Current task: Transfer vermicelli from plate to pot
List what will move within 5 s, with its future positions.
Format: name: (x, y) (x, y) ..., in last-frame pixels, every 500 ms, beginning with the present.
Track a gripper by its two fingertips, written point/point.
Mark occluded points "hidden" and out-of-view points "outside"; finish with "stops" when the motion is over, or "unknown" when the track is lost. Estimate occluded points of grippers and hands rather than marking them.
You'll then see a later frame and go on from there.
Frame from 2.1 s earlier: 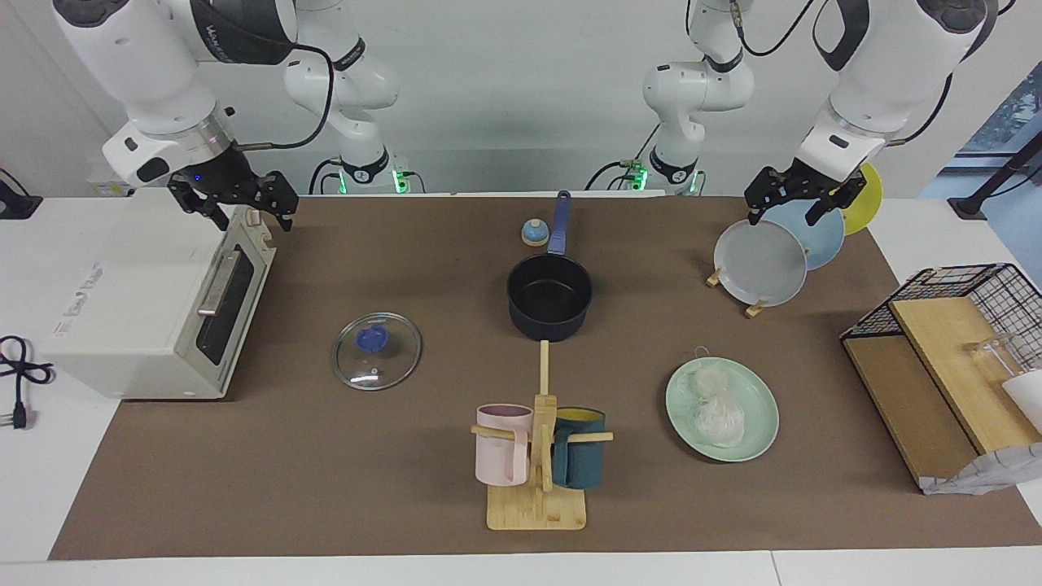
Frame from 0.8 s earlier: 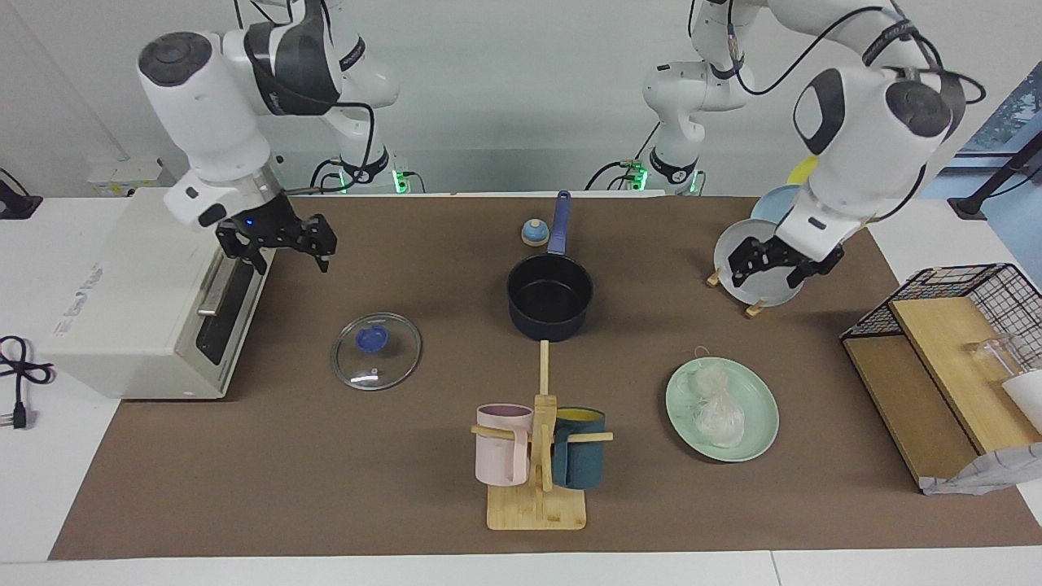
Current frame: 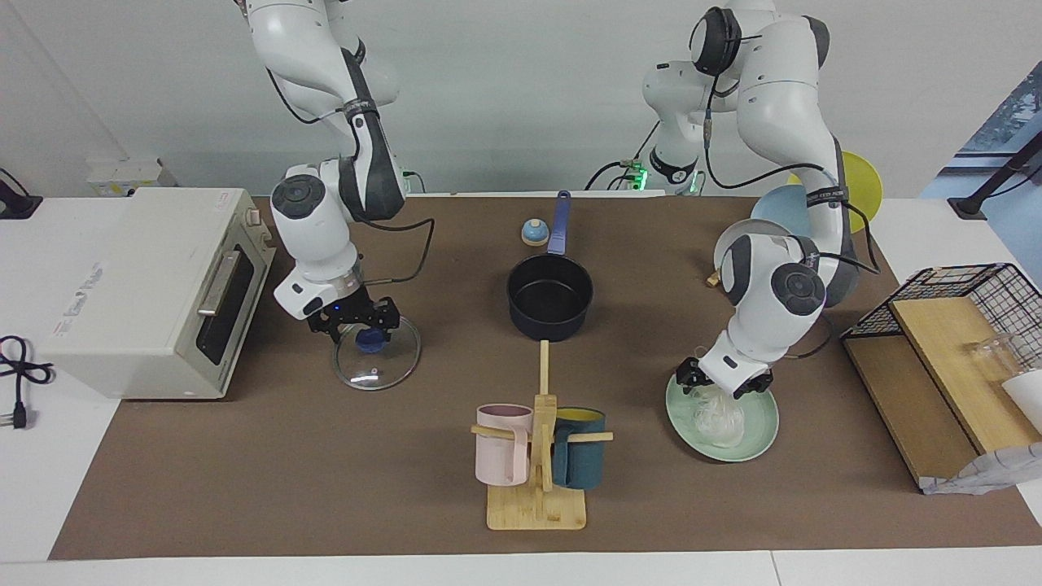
white vermicelli bundle: (715, 409) (716, 412) (721, 368) (626, 282) (561, 282) (549, 303) stops
glass lid with blue knob: (376, 350) (376, 350) (376, 350) (376, 350) (376, 349) (375, 347) (381, 330) (451, 297) (513, 285) (552, 286) (552, 286)
robot's left gripper: (690, 392)/(737, 395) (709, 397)/(724, 399) (714, 354)/(727, 355) (619, 245)/(633, 246) (545, 269)/(556, 269) (539, 295)/(550, 295) (538, 293)/(567, 295) (659, 244)/(709, 245) (735, 240)/(787, 238) (758, 218)/(813, 214) (755, 228)/(808, 225)
robot's right gripper: (341, 342)/(387, 340) (348, 349)/(392, 347) (350, 350)/(391, 346) (353, 351)/(390, 346) (356, 351)/(388, 347) (356, 346)/(388, 342) (358, 328)/(392, 323) (428, 291)/(463, 290) (526, 252)/(560, 254) (540, 277)/(571, 280) (540, 277)/(571, 280)

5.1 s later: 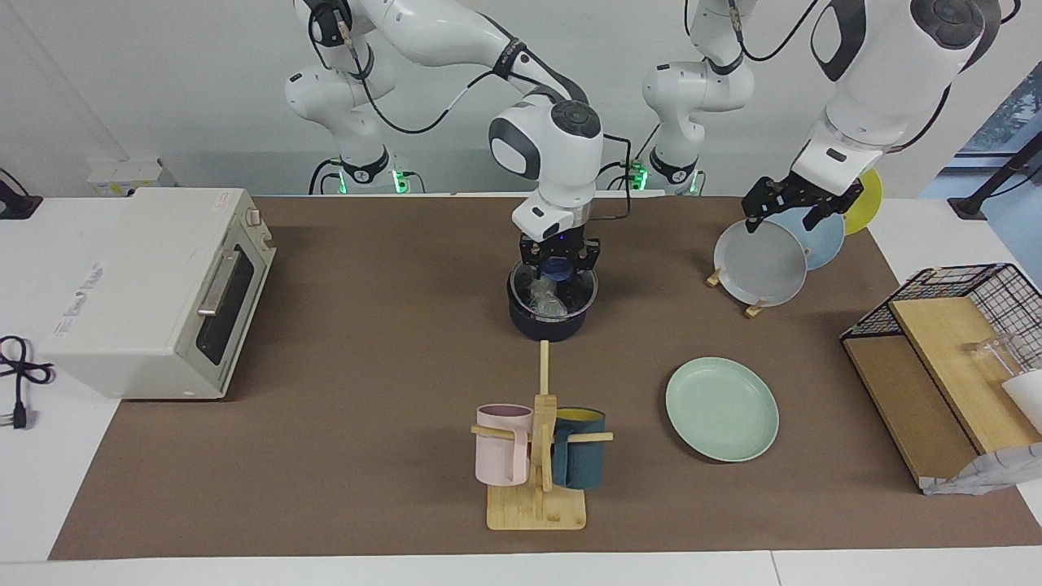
robot's right gripper: (540, 278)/(571, 280) (535, 280)/(566, 284) (535, 280)/(566, 283) (536, 280)/(567, 283) (536, 279)/(567, 283) (532, 276)/(576, 281) (499, 279)/(547, 284) (364, 265)/(421, 269) (269, 223)/(329, 228) (229, 234)/(290, 235) (232, 229)/(291, 229)

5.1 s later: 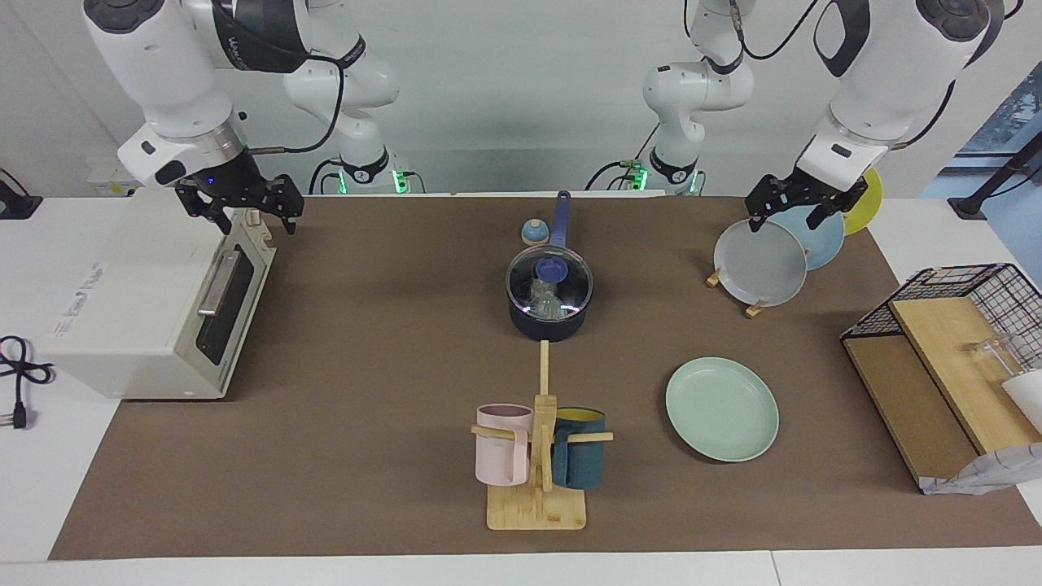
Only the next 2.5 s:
robot's right gripper: (230, 230)/(290, 230) (225, 231)/(284, 231) (205, 229)/(264, 232) (210, 228)/(269, 230) (209, 220)/(269, 222) (217, 217)/(277, 217)

